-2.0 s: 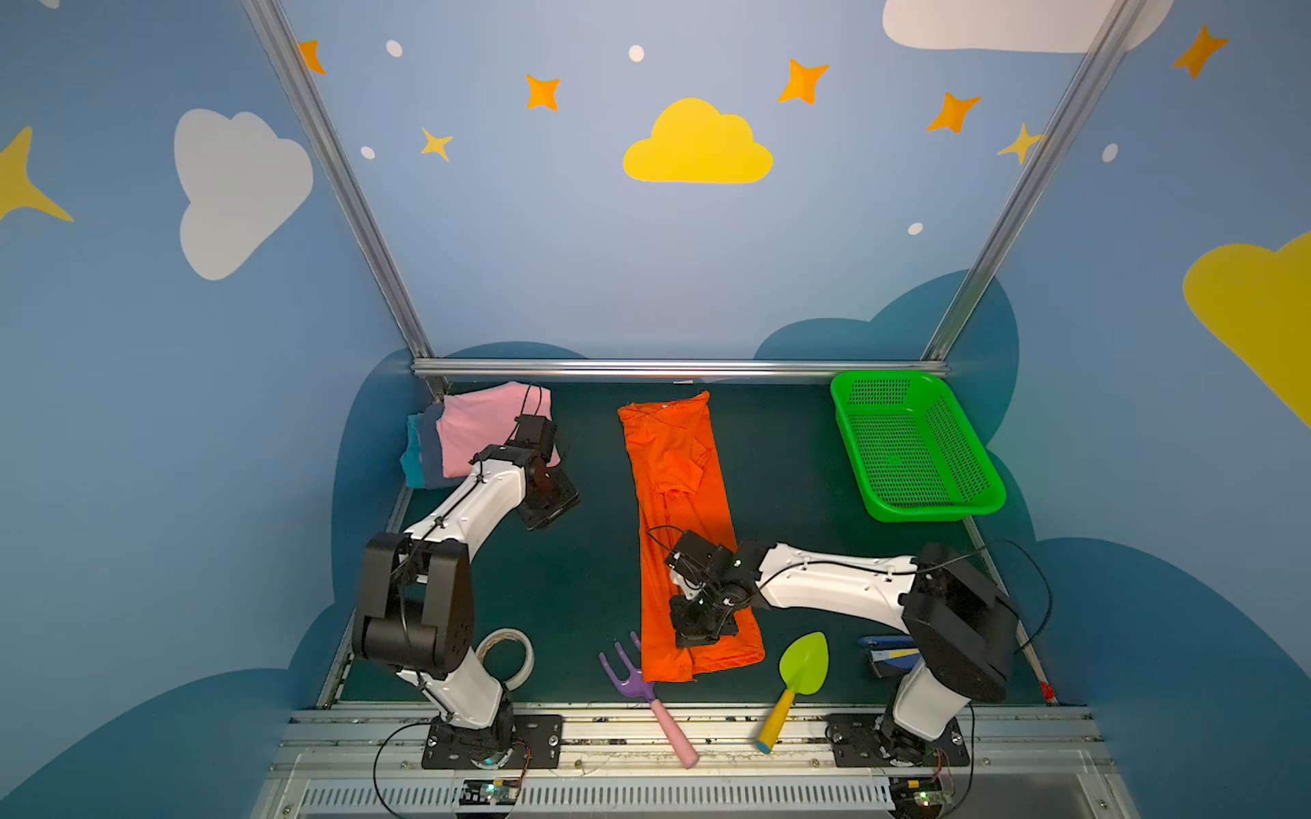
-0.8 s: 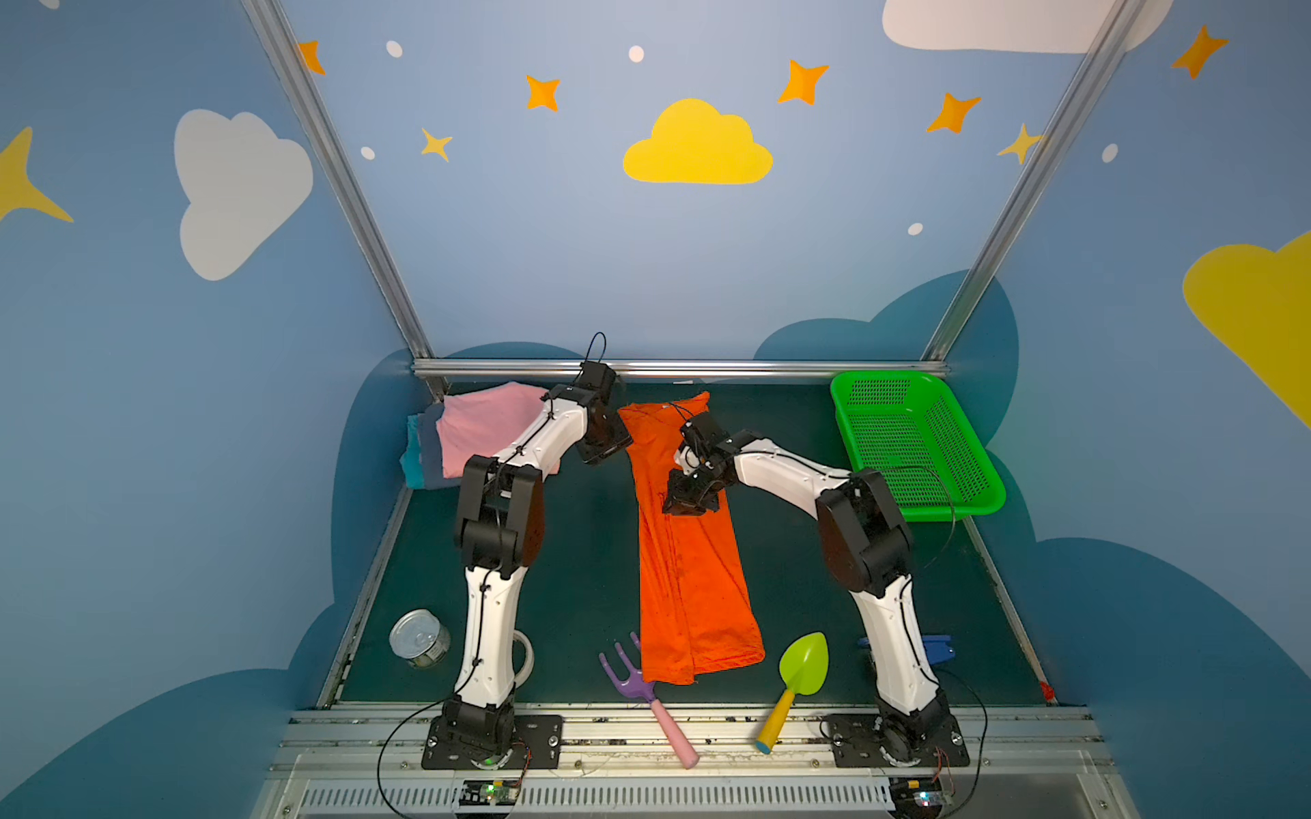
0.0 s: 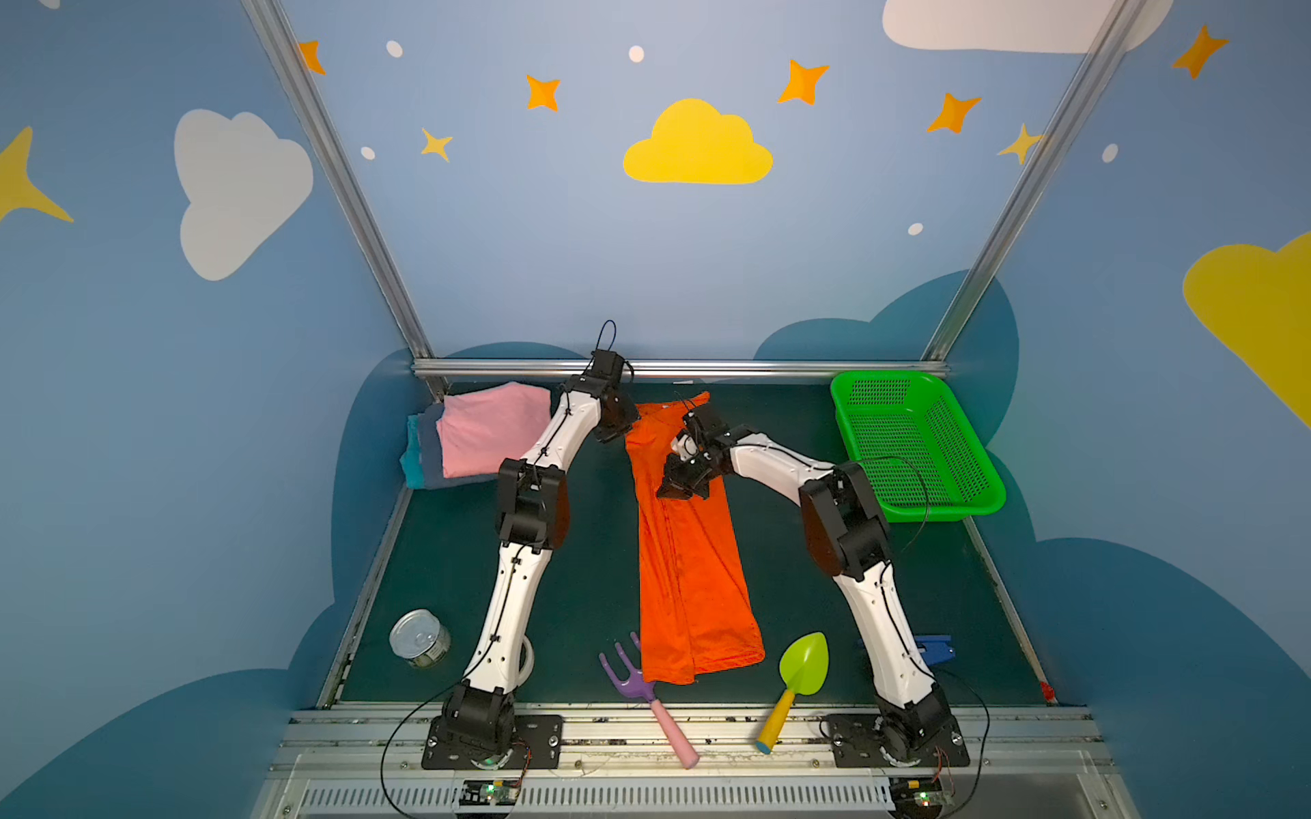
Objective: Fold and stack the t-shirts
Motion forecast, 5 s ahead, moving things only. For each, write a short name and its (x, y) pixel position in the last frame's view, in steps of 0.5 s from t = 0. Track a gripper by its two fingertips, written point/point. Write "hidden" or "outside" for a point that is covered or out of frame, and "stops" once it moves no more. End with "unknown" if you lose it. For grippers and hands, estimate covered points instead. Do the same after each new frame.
orange t-shirt: (686, 538) (686, 538) (686, 538) (686, 538) (686, 538) (686, 538) (686, 541) (666, 559) stops
left gripper: (637, 422)/(608, 440) (633, 419)/(605, 437) (636, 419)/(610, 436) (633, 414)/(613, 429) (641, 422)/(621, 438) (637, 422)/(631, 428) (635, 414)/(629, 420) (618, 419)/(612, 425) (617, 417)/(609, 424) (605, 416)/(597, 425) (619, 420)/(611, 429)
right gripper: (658, 493)/(692, 498) (668, 491)/(698, 495) (672, 491)/(702, 495) (669, 493)/(703, 498) (676, 481)/(711, 487) (635, 551)/(664, 549) (629, 559)/(647, 559) (610, 588)/(620, 588) (627, 566)/(635, 568) (633, 560)/(641, 562) (622, 563)/(631, 565)

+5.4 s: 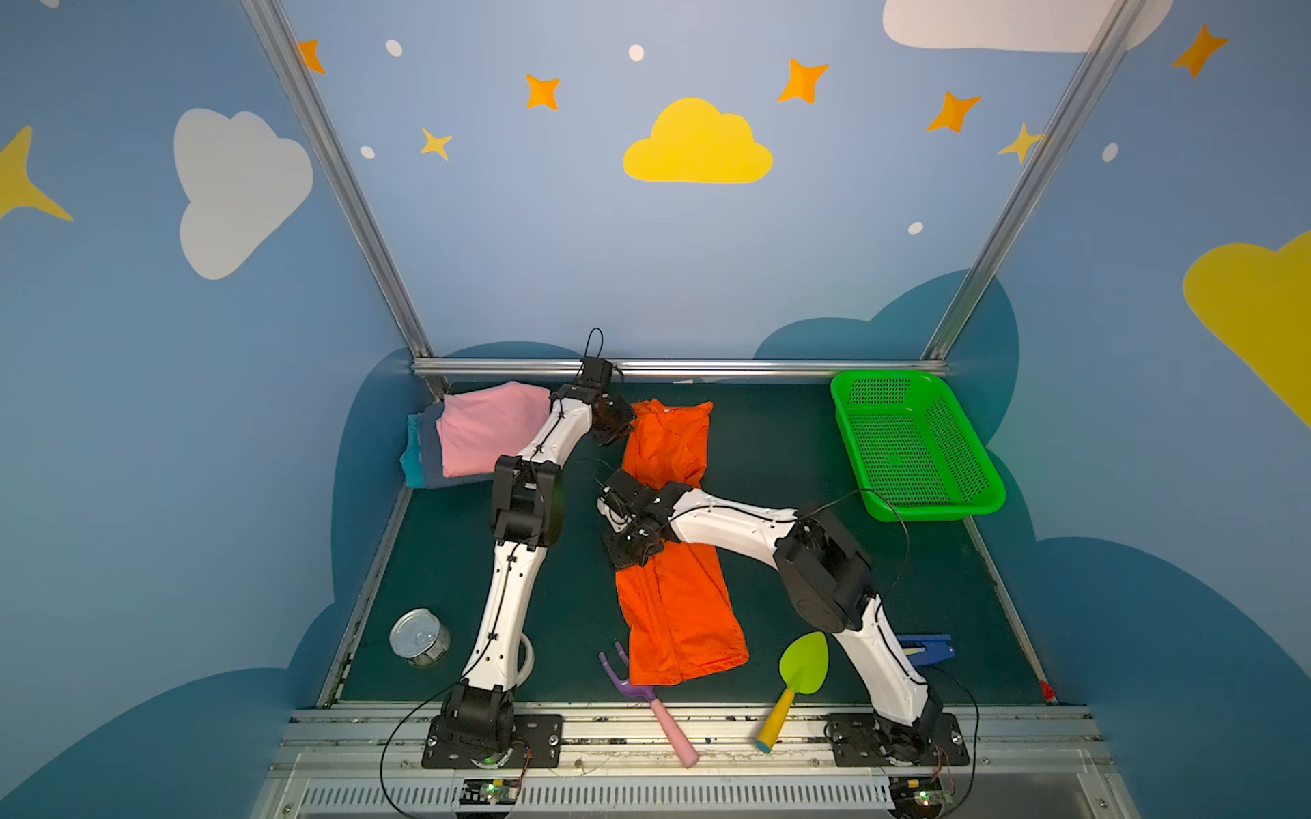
orange t-shirt: (670, 549) (674, 547) (674, 547) (674, 547) (674, 547) (674, 545) (708, 530) stops
left gripper: (631, 424)/(623, 432) (640, 421)/(621, 434) (648, 441)/(622, 457) (656, 460)/(623, 480) (689, 470)/(651, 485) (701, 459)/(664, 471) (715, 441)/(680, 456) (723, 434)/(681, 455) (702, 551)/(664, 564) (697, 632)/(673, 640) (695, 636)/(684, 642)
right gripper: (612, 565)/(623, 567) (637, 569)/(664, 570) (699, 570)/(728, 580) (762, 571)/(792, 590) (742, 545)/(776, 563) (714, 528)/(728, 536) (748, 514)/(755, 518) (772, 528)/(797, 546) (793, 573)/(826, 592) (790, 609)/(815, 624) (778, 599)/(789, 607)

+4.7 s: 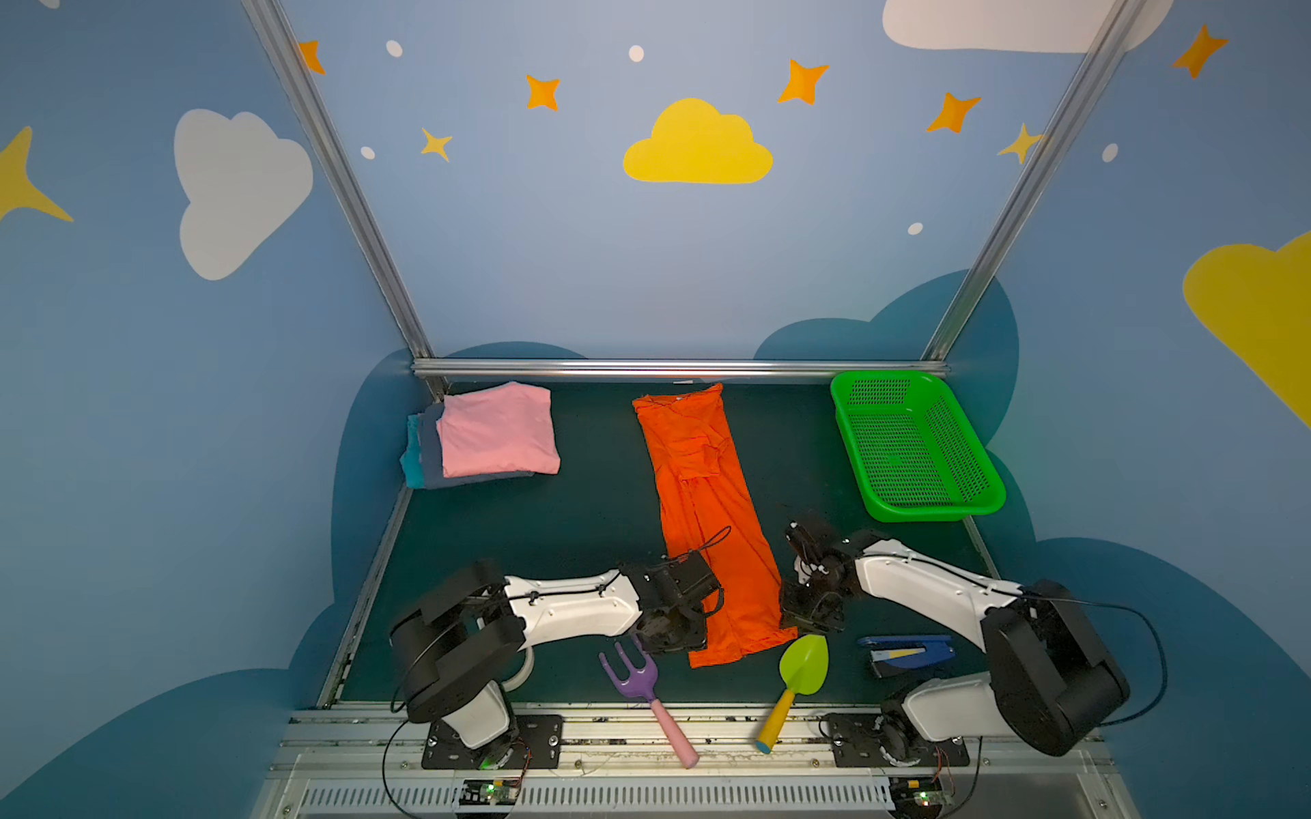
orange t-shirt: (713, 528) (707, 524) (700, 488) (694, 464) (694, 459) (694, 459) (694, 459) (695, 459) (696, 459) (697, 461) (701, 486)
left gripper: (701, 643)/(682, 651) (692, 633)/(684, 637) (667, 535)/(661, 539) (648, 464)/(643, 469) (637, 453)/(615, 467) (673, 457)/(646, 477) (684, 465)/(655, 478) (673, 425)/(646, 440) (679, 482)/(656, 494) (680, 531)/(663, 538) (663, 545)/(657, 550)
right gripper: (785, 618)/(805, 631) (774, 590)/(780, 596) (748, 508)/(754, 513) (730, 453)/(736, 457) (734, 437)/(741, 441) (739, 449)/(756, 457) (718, 504)/(741, 510) (726, 510)/(748, 516) (745, 509)/(766, 517) (761, 511)/(778, 520) (766, 536)/(773, 541)

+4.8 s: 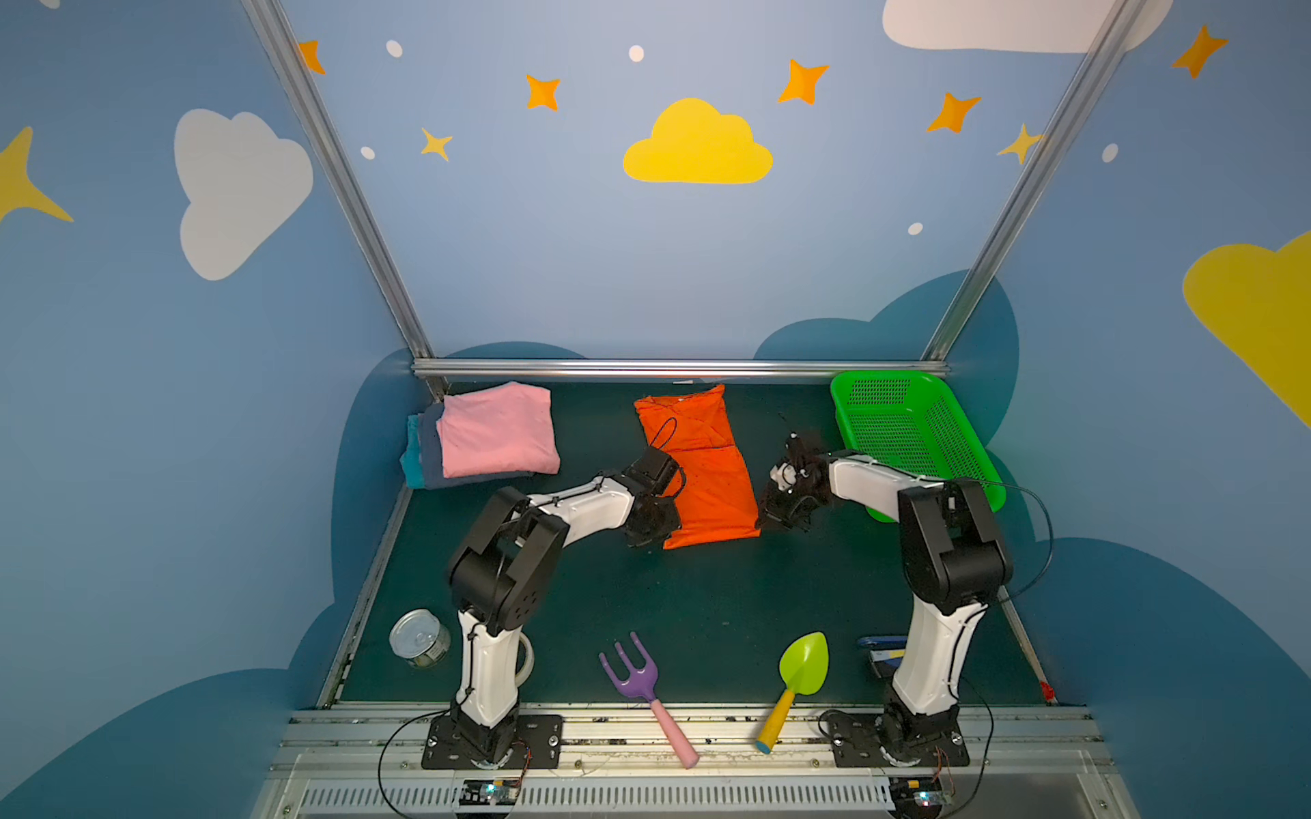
orange t-shirt: (699, 467) (704, 514) (709, 537) (710, 522) (706, 505) (706, 505) (707, 506) (706, 506) (705, 506) stops
left gripper: (668, 538)/(662, 543) (655, 555)/(650, 562) (660, 530)/(656, 537) (665, 483)/(661, 488) (654, 451)/(637, 466) (659, 494)/(631, 510) (664, 543)/(633, 553) (662, 544)/(636, 554) (660, 545)/(639, 555) (644, 537)/(622, 553) (644, 543)/(618, 559)
right gripper: (762, 520)/(770, 524) (771, 560)/(776, 565) (777, 550)/(781, 556) (769, 492)/(773, 497) (754, 463)/(771, 475) (744, 471)/(767, 481) (731, 481)/(758, 487) (728, 483)/(752, 488) (725, 485)/(746, 489) (727, 487)/(748, 491) (734, 510)/(756, 517)

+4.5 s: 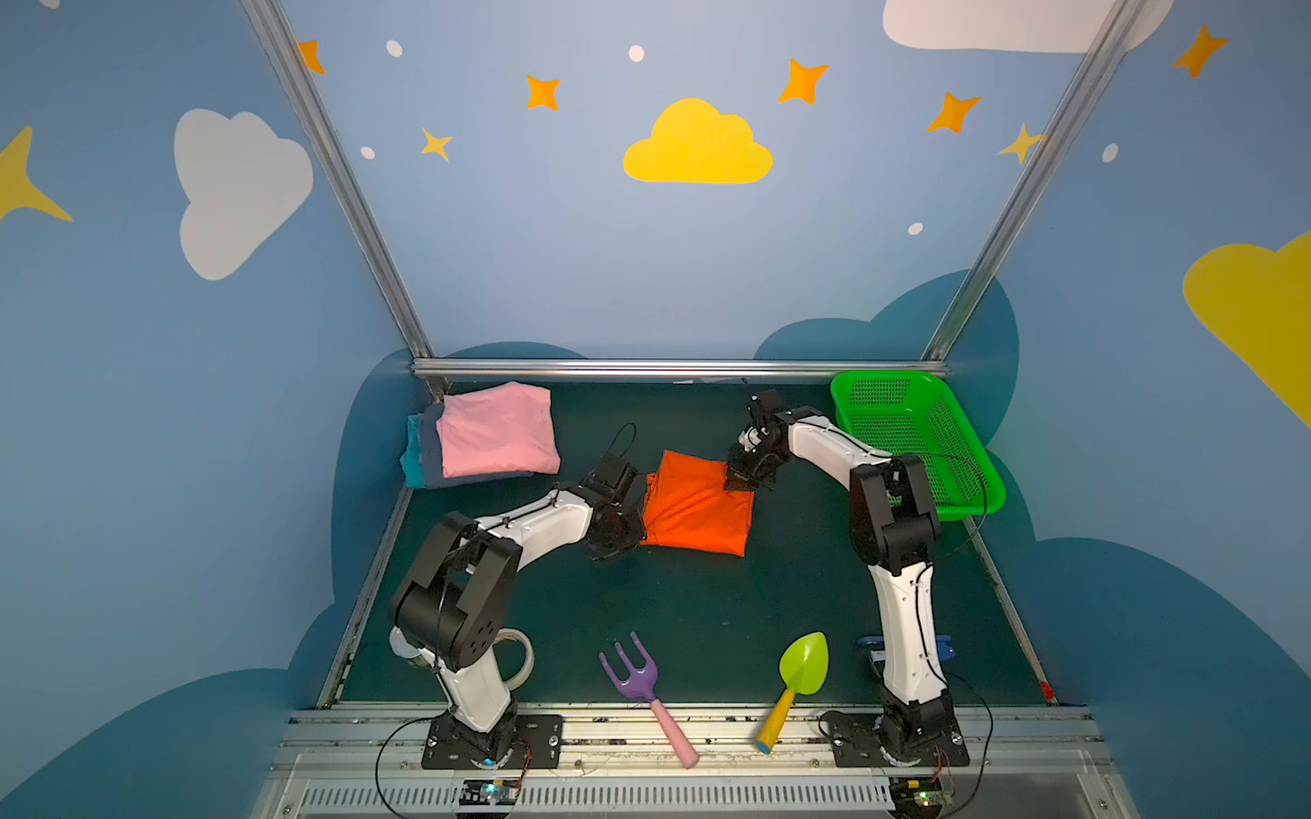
orange t-shirt: (696, 504) (695, 508) (694, 512) (692, 516) (695, 515) (698, 514) (704, 512) (703, 512) (696, 505) (644, 469) (571, 429)
left gripper: (643, 536)/(621, 553) (644, 543)/(618, 559) (645, 550)/(615, 565) (646, 557)/(613, 572) (657, 564)/(622, 577) (666, 569)/(629, 581) (666, 567)/(629, 581) (667, 543)/(635, 560) (658, 515)/(640, 528) (611, 461)/(605, 468) (554, 401)/(548, 408)
right gripper: (727, 487)/(748, 491) (734, 512)/(757, 519) (741, 536)/(766, 546) (747, 559)/(774, 571) (742, 553)/(762, 563) (742, 547)/(757, 555) (758, 541)/(769, 550) (755, 542)/(768, 550) (751, 539)/(773, 555) (750, 537)/(784, 561) (744, 538)/(784, 559)

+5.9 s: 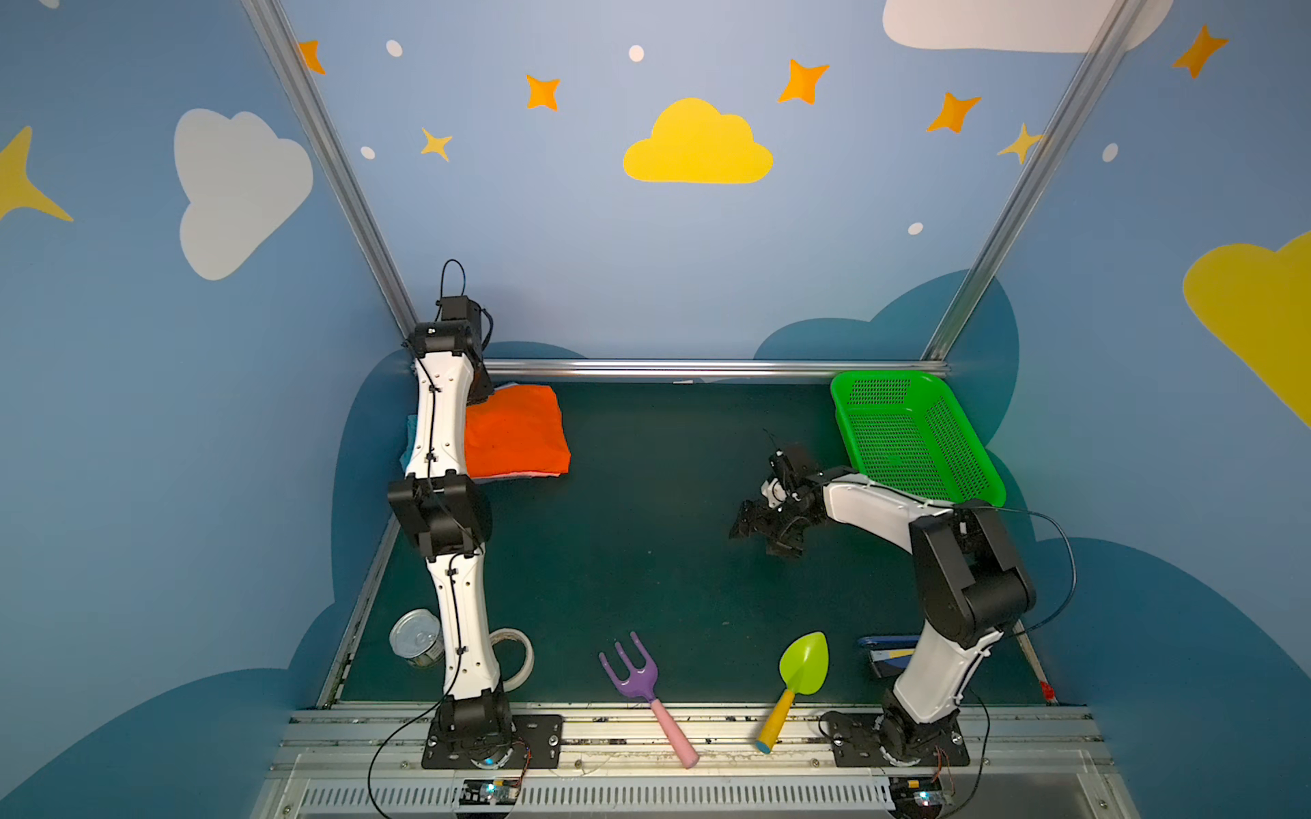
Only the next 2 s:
left gripper: (483, 393)/(475, 399) (473, 430)/(455, 446) (499, 501)/(464, 515) (511, 522)/(470, 526) (516, 514)/(475, 518)
right gripper: (731, 532)/(772, 553) (746, 528)/(785, 547) (813, 502)/(823, 528) (839, 524)/(859, 541) (842, 506)/(846, 526)

